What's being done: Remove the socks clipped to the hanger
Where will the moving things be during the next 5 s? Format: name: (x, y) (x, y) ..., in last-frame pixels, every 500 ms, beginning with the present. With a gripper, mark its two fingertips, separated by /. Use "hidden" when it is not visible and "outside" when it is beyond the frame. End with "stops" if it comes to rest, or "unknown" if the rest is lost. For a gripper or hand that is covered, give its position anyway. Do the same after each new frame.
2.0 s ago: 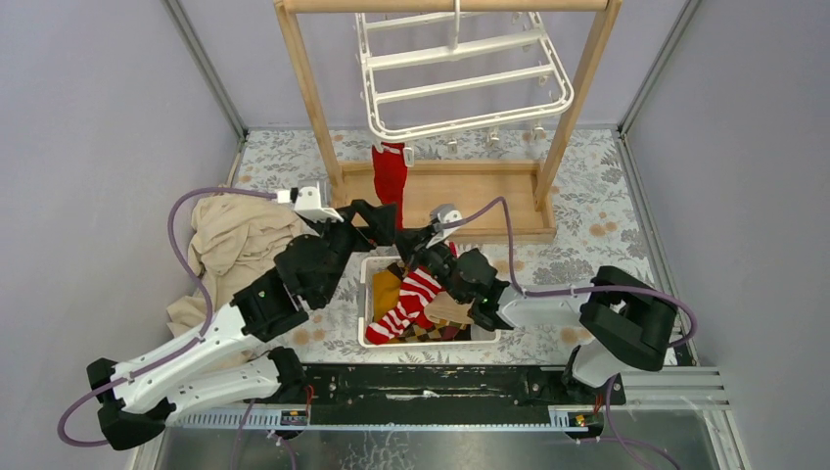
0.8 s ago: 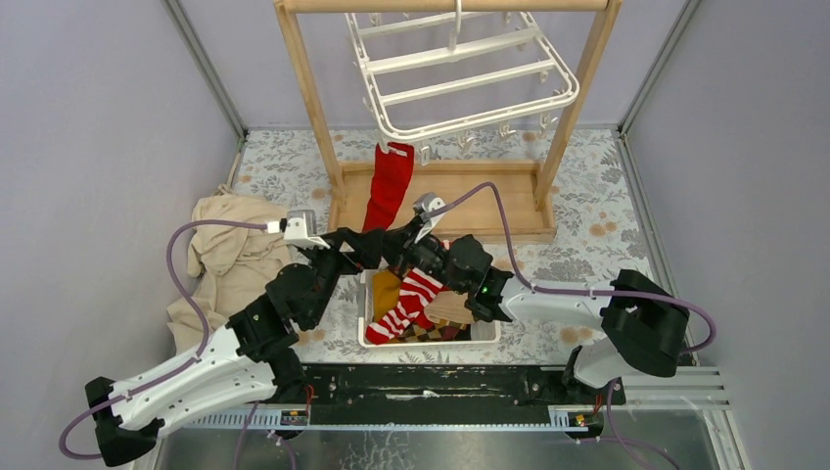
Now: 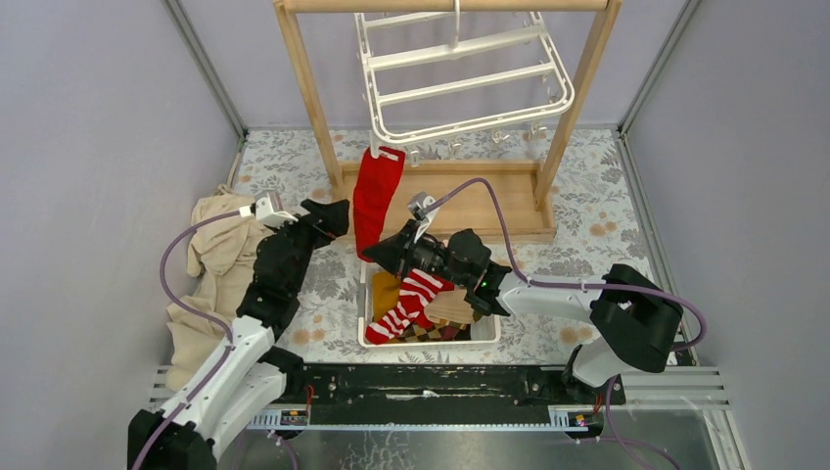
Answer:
red sock: (375, 200) (379, 197) (381, 194) (383, 191) (385, 188) (381, 185) (376, 180) (374, 172) (371, 171) (364, 169) (376, 170)
robot's left gripper: (322, 210)/(348, 200) (350, 211)/(364, 211) (358, 213)/(366, 219) (361, 214)/(368, 221) (362, 214)/(367, 223) (366, 211)/(369, 214) (368, 207)/(369, 208) (367, 190)/(369, 191) (367, 195)/(368, 195) (359, 187)/(361, 187) (369, 189)/(371, 189)
robot's right gripper: (364, 249)/(364, 249) (372, 244)/(372, 244) (386, 228)/(386, 228) (385, 231)/(385, 231) (374, 230)/(374, 230) (366, 228)/(366, 228) (370, 236)/(374, 232) (380, 260)/(392, 246) (345, 194)/(365, 178) (372, 149)/(394, 138) (407, 127)/(430, 119)

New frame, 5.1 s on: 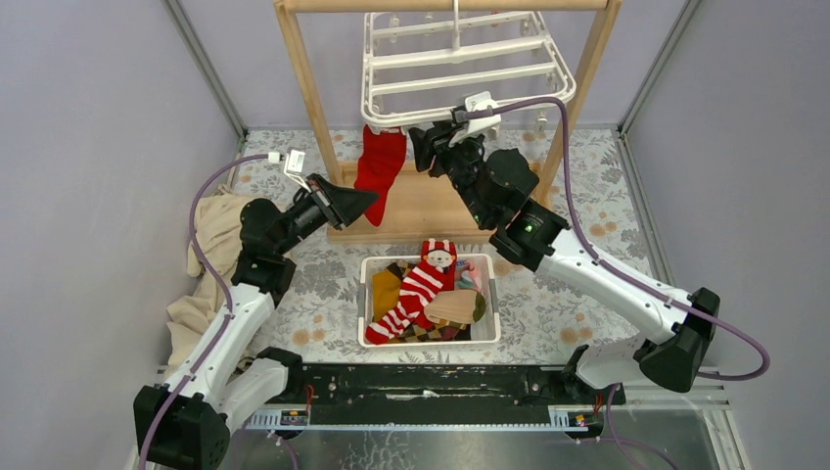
red sock: (380, 170) (392, 183) (411, 187) (414, 186) (410, 183) (409, 184) (403, 186) (403, 187) (399, 186) (395, 185) (392, 185)
robot's left gripper: (377, 191)/(379, 192) (382, 200)/(383, 201) (386, 205)/(387, 206) (387, 201)/(388, 202) (390, 194)/(390, 195) (391, 195)/(392, 196) (392, 196)/(393, 197) (392, 197)/(393, 198) (389, 205)/(390, 206) (379, 204)/(381, 205) (374, 204)/(376, 205)
robot's right gripper: (411, 127)/(434, 119) (431, 172)/(452, 163) (425, 206)/(449, 191) (462, 210)/(486, 194) (436, 206)/(460, 191) (417, 193)/(442, 181) (403, 179)/(431, 166) (396, 175)/(425, 161) (398, 177)/(428, 163) (401, 176)/(431, 162) (413, 164)/(442, 153)

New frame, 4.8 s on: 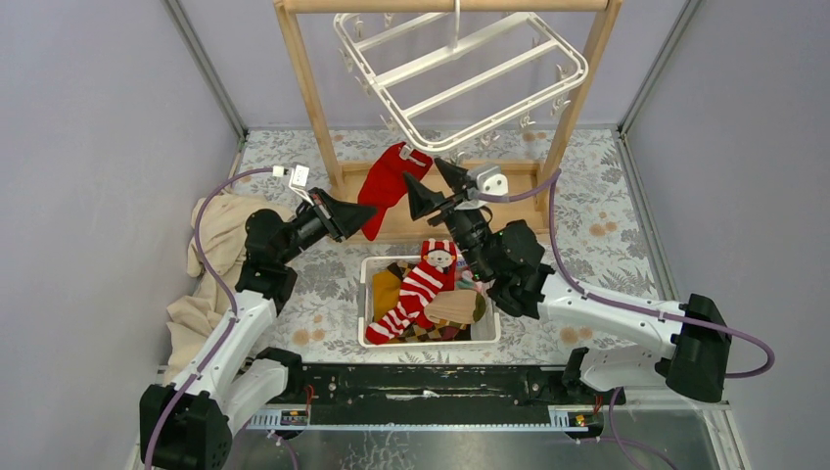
red sock: (392, 184) (392, 186) (390, 186) (389, 186) (388, 186) (385, 186) (381, 205) (377, 221) (407, 258) (436, 289) (441, 290)
robot's left gripper: (374, 204)/(376, 205) (374, 205)/(376, 205) (375, 206)/(377, 206) (376, 206)/(377, 207) (377, 206)/(378, 207) (377, 206)/(378, 207) (377, 207)/(378, 207) (375, 208)/(377, 208) (411, 237)/(413, 238) (431, 277)/(445, 284) (401, 268)/(428, 276)
robot's right gripper: (405, 171)/(435, 158) (412, 160)/(440, 147) (404, 161)/(430, 147) (399, 157)/(424, 142) (393, 145)/(419, 131) (393, 135)/(404, 128) (394, 133)/(400, 129) (395, 164)/(429, 148) (445, 199)/(479, 190) (448, 234)/(483, 223) (433, 257)/(463, 247)

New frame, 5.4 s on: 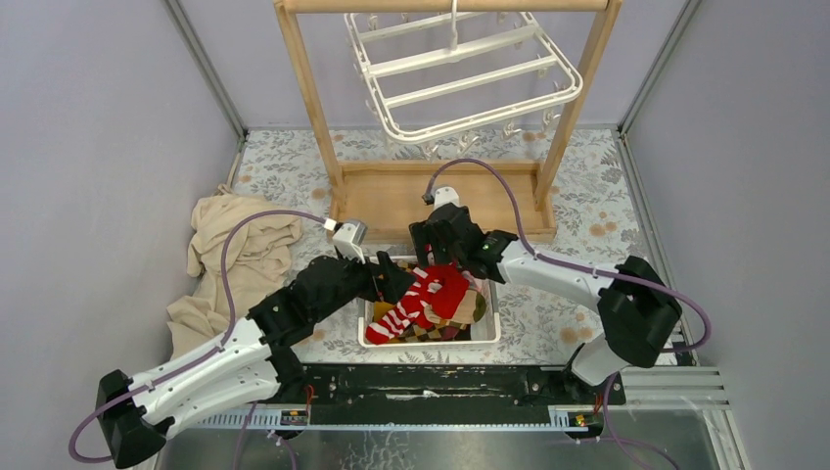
red sock: (445, 291) (446, 293) (445, 297) (449, 308) (453, 311) (455, 292) (457, 273) (462, 256) (472, 254) stops
white clip hanger: (462, 70) (462, 70) (463, 70) (463, 70) (463, 70) (463, 69) (463, 68) (465, 60) stops
white plastic basket: (429, 301) (429, 301) (429, 301) (430, 301) (431, 299) (431, 288) (431, 276) (435, 263) (447, 264) stops
red and white striped sock: (409, 304) (408, 305) (407, 306) (408, 310) (409, 309) (415, 290) (420, 270) (427, 253) (436, 257) stops
robot's left gripper: (387, 269)/(416, 276) (384, 267)/(413, 275) (384, 268)/(413, 276) (380, 272)/(409, 279) (395, 272)/(422, 279) (396, 277)/(422, 278) (395, 255)/(418, 252) (402, 242)/(425, 239) (396, 230)/(423, 228) (369, 230)/(400, 227) (323, 235)/(358, 227)
robot's right gripper: (420, 252)/(451, 241) (427, 250)/(443, 244) (418, 269)/(425, 265) (394, 301)/(415, 288) (419, 296)/(446, 282) (445, 279)/(468, 274) (442, 248)/(464, 247) (448, 234)/(471, 233) (455, 223)/(487, 223) (486, 220)/(522, 218) (524, 233)/(563, 234)

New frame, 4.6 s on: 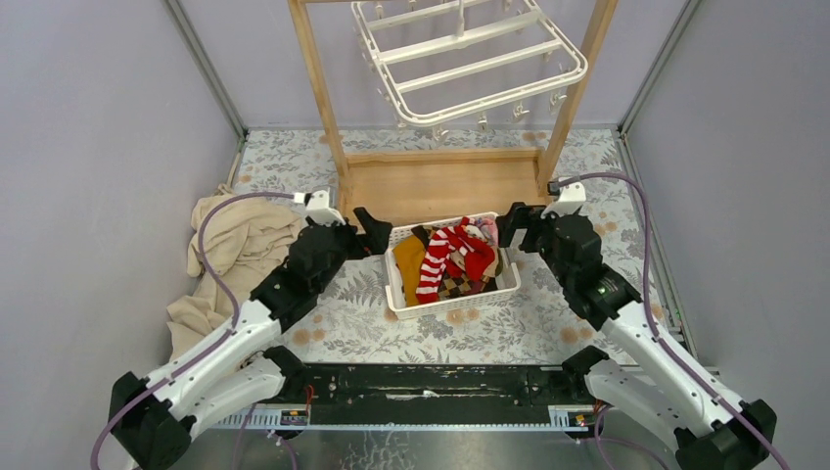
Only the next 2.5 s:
robot's left gripper: (357, 226)/(390, 223) (313, 241)/(348, 233) (298, 228)/(334, 223) (287, 231)/(321, 224) stops
robot's right gripper: (498, 219)/(535, 217) (530, 239)/(569, 241) (545, 247)/(583, 252) (566, 231)/(602, 244) (549, 230)/(585, 237) (546, 228)/(581, 234)

